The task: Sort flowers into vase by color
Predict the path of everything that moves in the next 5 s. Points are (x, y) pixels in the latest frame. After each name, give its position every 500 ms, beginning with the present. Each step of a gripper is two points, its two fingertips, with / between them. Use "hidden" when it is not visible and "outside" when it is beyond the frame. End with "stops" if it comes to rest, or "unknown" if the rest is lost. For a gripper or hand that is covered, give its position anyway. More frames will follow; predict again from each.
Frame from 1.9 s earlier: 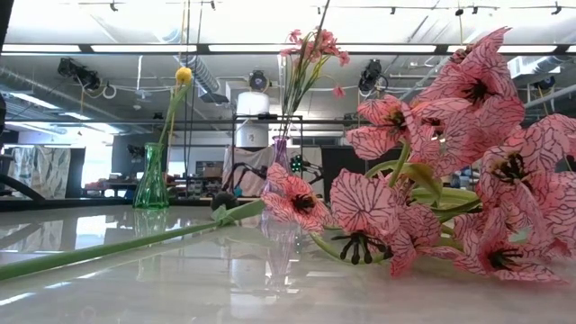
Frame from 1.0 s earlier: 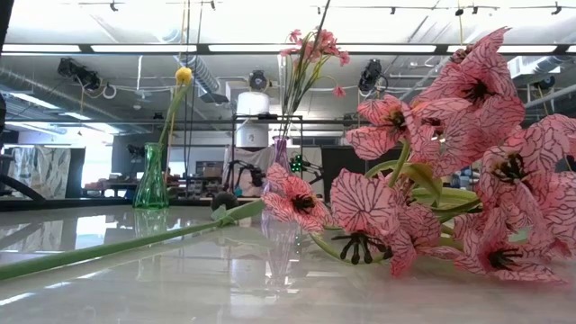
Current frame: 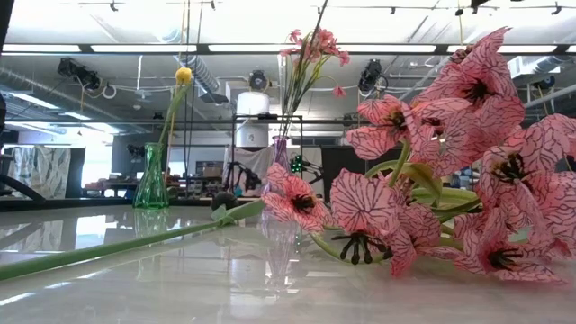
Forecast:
yellow tulip: (318, 23) hidden hidden hidden (199, 9) (169, 27) (167, 29) (173, 41) (175, 51) (177, 61) (178, 69)
robot's left gripper: outside outside outside outside outside outside (173, 35)/(174, 34) (173, 54)/(174, 54) (177, 57)/(178, 57) (180, 68)/(180, 68) (177, 78)/(178, 78)

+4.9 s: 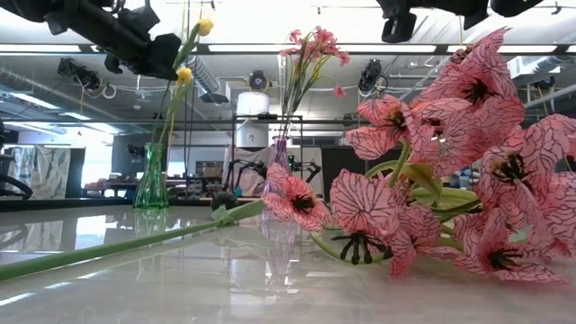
yellow tulip: (178, 68) (177, 70) (177, 70) (177, 70) (174, 69) (172, 77) (169, 80) (167, 97) (166, 110) (170, 110) (171, 109)
yellow tulip: (171, 113) (171, 113) (171, 113) (171, 113) (171, 113) (169, 111) (166, 111) (163, 111) (161, 112) stops
robot's left gripper: (177, 78)/(178, 78) (176, 80)/(177, 80) (176, 80)/(177, 80) (176, 80)/(177, 80) (174, 78)/(175, 78) (168, 86)/(169, 86) (166, 89)/(168, 89) (166, 89)/(169, 89) (164, 88)/(173, 86) (175, 85)/(184, 75) (184, 80)/(190, 62)

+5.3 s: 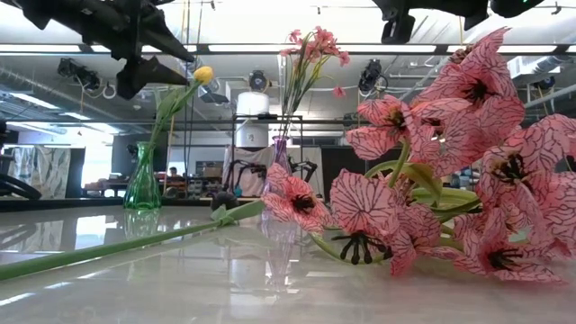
dark flower with long green stem: (162, 237) (162, 237) (162, 237) (162, 237) (162, 237) (162, 237) (162, 237) (162, 237) (161, 237) (158, 236) (154, 227)
robot's left gripper: (188, 82)/(193, 60) (215, 70)/(219, 40) (251, 62)/(257, 24) (280, 49)/(290, 11) (241, 84)/(269, 56) (225, 151)/(262, 135) (210, 189)/(252, 180) (209, 206)/(252, 200) (206, 224)/(249, 220) (215, 225)/(240, 223) (226, 224)/(232, 223)

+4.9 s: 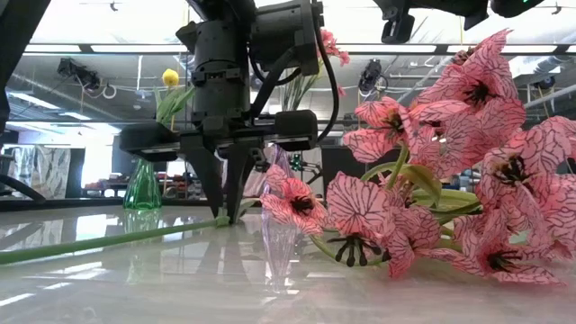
dark flower with long green stem: (153, 233) (162, 193) (199, 82) (279, 37) hidden hidden hidden hidden hidden hidden hidden
robot's left gripper: (224, 225)/(232, 224) (252, 198)/(254, 198) (296, 125)/(298, 124) (341, 40)/(342, 39) outside outside outside outside outside outside outside

